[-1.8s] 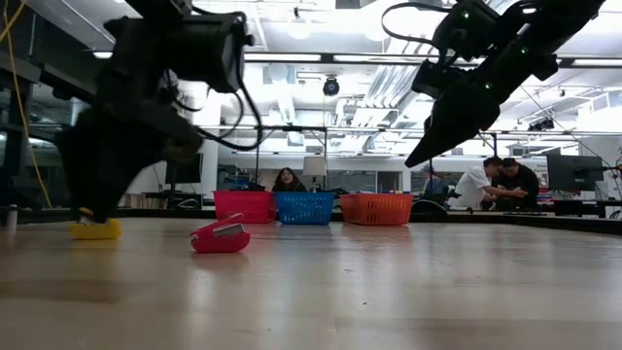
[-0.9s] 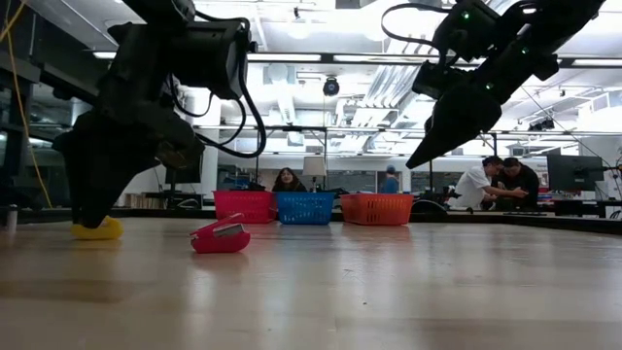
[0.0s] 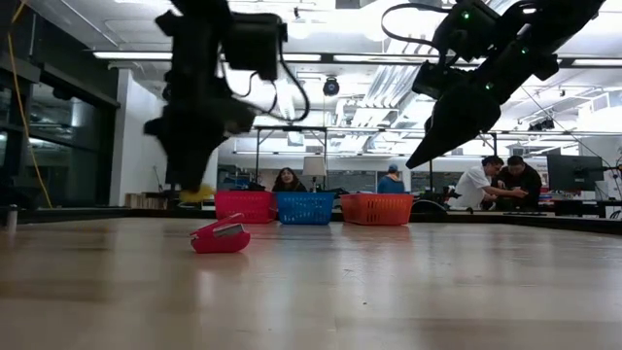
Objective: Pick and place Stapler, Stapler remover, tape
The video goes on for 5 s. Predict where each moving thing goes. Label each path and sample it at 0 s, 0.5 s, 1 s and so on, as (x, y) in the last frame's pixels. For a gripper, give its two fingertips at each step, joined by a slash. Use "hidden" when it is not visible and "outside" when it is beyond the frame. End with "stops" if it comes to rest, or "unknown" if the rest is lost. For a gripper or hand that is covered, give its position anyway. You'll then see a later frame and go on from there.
small yellow stapler: (195, 193) (239, 172) (248, 182) hidden hidden hidden hidden hidden hidden hidden hidden
robot's left gripper: (187, 193)/(193, 193) (234, 173)/(239, 173) (242, 185)/(247, 184) (240, 189)/(251, 189) (229, 167)/(242, 167) (218, 144)/(230, 144) (212, 128)/(226, 122) (217, 155)/(227, 148) (219, 190)/(229, 186) (206, 208)/(217, 211) (222, 226)/(237, 238)
robot's right gripper: (409, 166)/(407, 168) (409, 166)/(407, 168) (409, 166)/(406, 168) (409, 166)/(407, 168) (412, 168)/(409, 170) (414, 170)/(411, 172) (416, 171)/(413, 173) (423, 177)/(420, 179) (427, 180)/(424, 182) stops

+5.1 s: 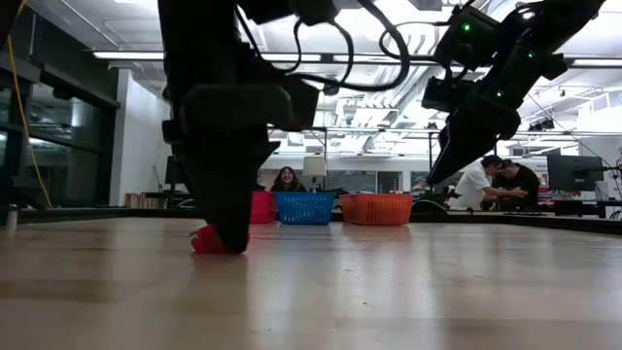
small pink stapler: (221, 236) (218, 236) (206, 211) (236, 153) (247, 144) (248, 175) (247, 189) hidden hidden hidden hidden
robot's left gripper: (223, 237)/(237, 251) (214, 249)/(220, 255) (209, 234)/(211, 237) (245, 147)/(248, 150) (247, 146)/(250, 149) (243, 183)/(247, 185) (243, 194)/(248, 195) (239, 193)/(251, 196) (232, 147)/(242, 147) (181, 114)/(179, 109) (119, 75)/(93, 64)

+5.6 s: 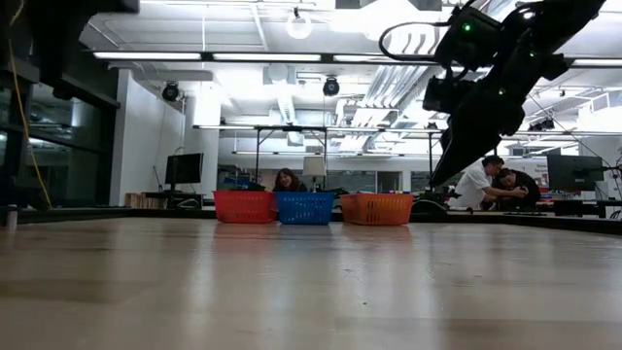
red staple remover: hidden hidden hidden hidden hidden hidden hidden hidden (65, 209) (205, 171) (234, 165)
robot's left gripper: (53, 76)/outside outside outside outside outside outside outside outside (108, 208)/(94, 216) (211, 169)/(212, 174) (247, 152)/(252, 153)
robot's right gripper: (435, 183)/(431, 187) (471, 184)/(455, 184) (516, 144)/(492, 156) (537, 85)/(502, 107) (530, 78)/(498, 99) (536, 79)/(501, 102) (533, 82)/(501, 108) (552, 75)/(511, 102) stops

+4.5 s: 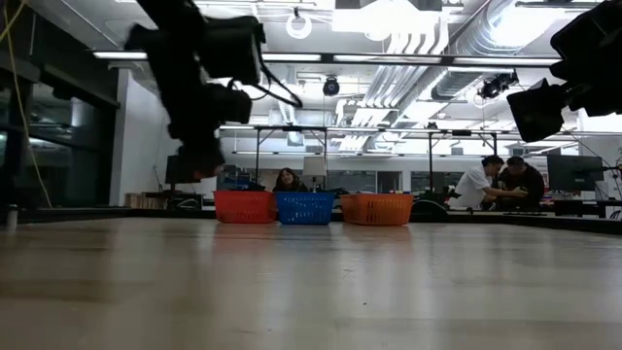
red staple remover: (205, 171) (234, 165) (255, 166) (253, 182) hidden hidden hidden hidden hidden hidden hidden
robot's left gripper: (211, 169)/(212, 174) (247, 152)/(252, 153) (256, 166)/(261, 164) (252, 183)/(258, 181) (261, 184)/(271, 180) (278, 163)/(295, 150) (269, 97)/(283, 83) (200, 87)/(201, 69) (167, 91)/(160, 67) (161, 108)/(145, 87) (169, 101)/(153, 83)

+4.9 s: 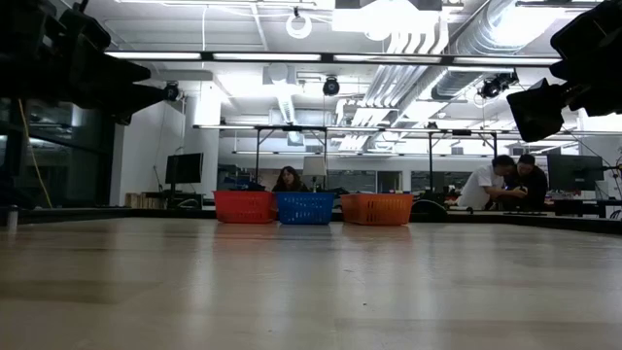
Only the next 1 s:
robot's left gripper: (168, 100)/(150, 82) (169, 104)/(155, 86) (153, 77)/(118, 56)

